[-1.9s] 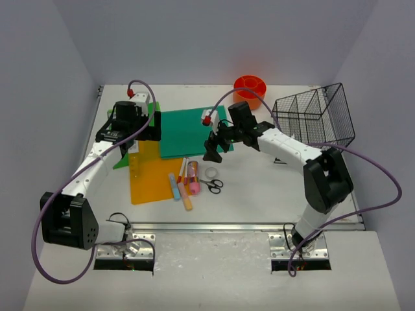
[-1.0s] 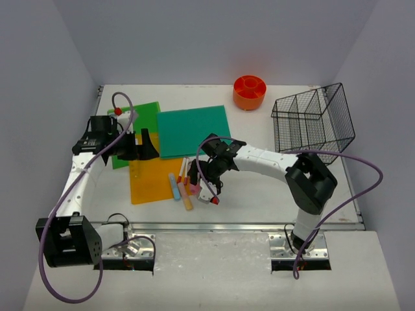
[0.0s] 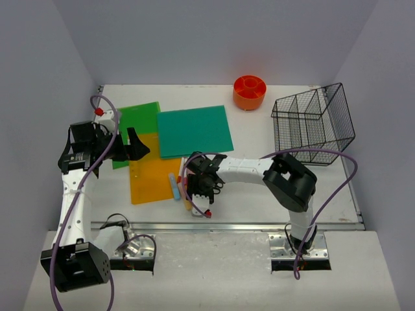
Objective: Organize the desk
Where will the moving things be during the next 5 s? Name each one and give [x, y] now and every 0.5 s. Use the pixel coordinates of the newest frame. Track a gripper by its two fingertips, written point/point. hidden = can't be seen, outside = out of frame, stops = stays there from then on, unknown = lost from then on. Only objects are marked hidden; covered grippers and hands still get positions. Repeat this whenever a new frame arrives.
clear tube with pink cap: [193, 178] [190, 175] [209, 123] [240, 77] [256, 67] [255, 66] [253, 76] [252, 83] stops
robot's left gripper: [130, 149]/[148, 150] [130, 149]/[148, 150] [125, 136]/[144, 138] [133, 115]/[153, 119] [127, 115]/[149, 118] [124, 116]/[147, 119] [124, 117]/[147, 121] [125, 119]/[148, 122] [127, 128]/[149, 131] [126, 131]/[148, 134] [124, 133]/[147, 136]
robot's right gripper: [200, 189]/[189, 187] [197, 189]/[189, 187] [181, 150]/[176, 142] [244, 69]/[252, 66] [255, 59]/[262, 59] [254, 58]/[262, 57] [252, 71]/[259, 70] [240, 76]/[255, 69] [211, 135]/[213, 124] [211, 175]/[215, 160] [211, 179]/[217, 163]

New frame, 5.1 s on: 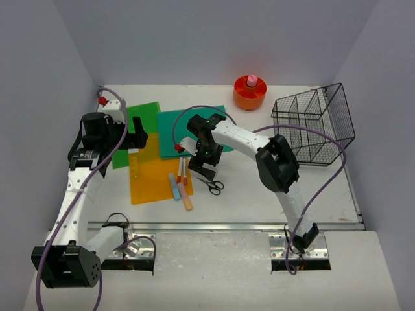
robot's right gripper: [211, 180]/[216, 164] [209, 181]/[216, 165] [212, 177]/[213, 173] [215, 146]/[219, 141] [234, 91]/[241, 88] [247, 84]/[254, 84] [254, 86]/[261, 87] [250, 88]/[257, 89] [247, 88]/[254, 89] [239, 92]/[254, 93] [226, 91]/[234, 84]

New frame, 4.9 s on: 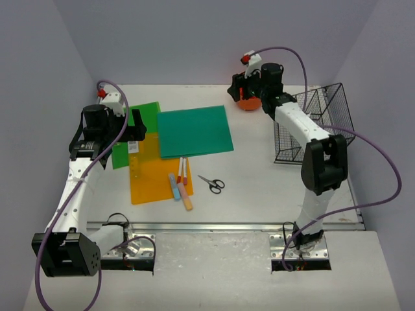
black-handled scissors: [213, 184] [213, 184] [213, 184] [214, 180] [216, 177] [217, 175] hidden hidden hidden hidden [235, 64]
robot's left gripper: [122, 127]/[145, 129] [120, 128]/[143, 127] [118, 128]/[141, 127] [119, 129]/[142, 129] [124, 127]/[146, 130] [183, 141]/[186, 161] [224, 155]/[219, 165] [227, 162]/[220, 170] [229, 165]/[224, 170] [225, 165]/[225, 165] [231, 106]/[231, 106]
robot's right gripper: [228, 90]/[240, 84] [213, 163]/[214, 158] [224, 184]/[224, 181] [221, 183]/[222, 180] [222, 181]/[222, 181] [226, 159]/[226, 159] [227, 170]/[227, 170] [228, 167]/[228, 167] [226, 166]/[226, 166] [225, 162]/[235, 165] [279, 80]/[293, 87]

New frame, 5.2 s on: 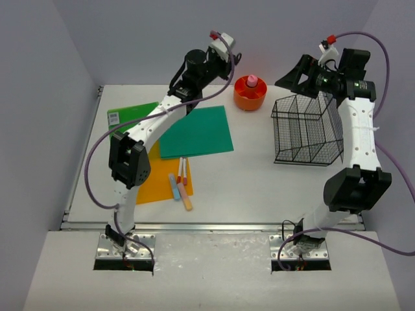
black-handled scissors: [235, 64] [239, 66] [241, 75] [240, 85] stops
robot's left gripper: [237, 56]/[237, 56] [238, 59]/[239, 59] [239, 68]/[239, 68] [239, 73]/[241, 74] [236, 69]/[244, 74] [169, 80]/[178, 83] [167, 159]/[170, 168] [177, 170]/[170, 177] [176, 178]/[170, 183] [176, 183]/[169, 188] [169, 194]/[166, 196]
robot's right gripper: [277, 83]/[291, 89] [280, 93]/[296, 99] [281, 95]/[297, 102] [282, 95]/[298, 103] [280, 97]/[296, 104] [259, 129]/[274, 132] [256, 138]/[272, 137] [256, 138]/[272, 138] [256, 138]/[272, 137] [257, 135]/[273, 134] [254, 131]/[268, 131]

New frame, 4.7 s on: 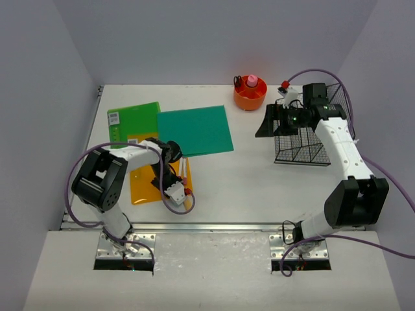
blue highlighter: hidden [185, 174] [215, 117] [216, 111] [217, 114] [248, 90] [266, 90] [266, 81] [263, 83] [261, 95] [261, 95]
robot's left gripper: [170, 192]/[166, 194] [183, 170]/[181, 173] [209, 122]/[210, 126] [212, 118]/[214, 121] [215, 118]/[217, 121] [203, 105]/[219, 122] [196, 108]/[214, 122] [190, 109]/[208, 122] [185, 114]/[202, 127] [189, 120]/[202, 139] [188, 167]/[180, 181]
robot's right gripper: [257, 135]/[273, 134] [250, 120]/[263, 122] [229, 105]/[238, 109] [221, 107]/[230, 110] [222, 107]/[223, 107] [250, 82]/[252, 82] [269, 83]/[272, 83] [269, 73]/[272, 73] [266, 75]/[269, 75] [256, 76]/[269, 76] [262, 66]/[279, 65]

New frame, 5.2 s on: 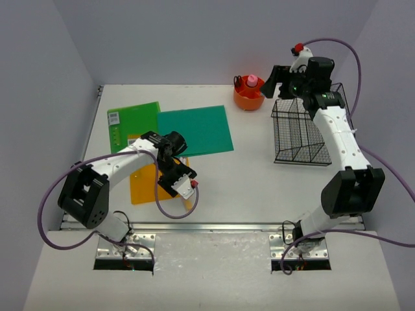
orange highlighter: [185, 196] hidden hidden hidden hidden hidden [254, 96] [263, 91] [268, 89] [265, 90] [263, 92]
robot's left gripper: [187, 183]/[177, 192] [194, 197]/[183, 203] [192, 200]/[189, 202] [225, 113]/[226, 117] [219, 110]/[222, 112] [221, 111]/[224, 113] [203, 102]/[223, 116] [177, 105]/[198, 116] [170, 113]/[190, 123] [166, 113]/[187, 124] [165, 121]/[184, 132]
robot's right gripper: [262, 88]/[279, 88] [267, 102]/[283, 104] [267, 100]/[282, 101] [252, 84]/[264, 89] [223, 91]/[232, 94] [224, 105]/[226, 106] [238, 97]/[240, 97] [274, 78]/[276, 78] [275, 68]/[276, 69] [271, 71]/[273, 71] [261, 76]/[273, 76]

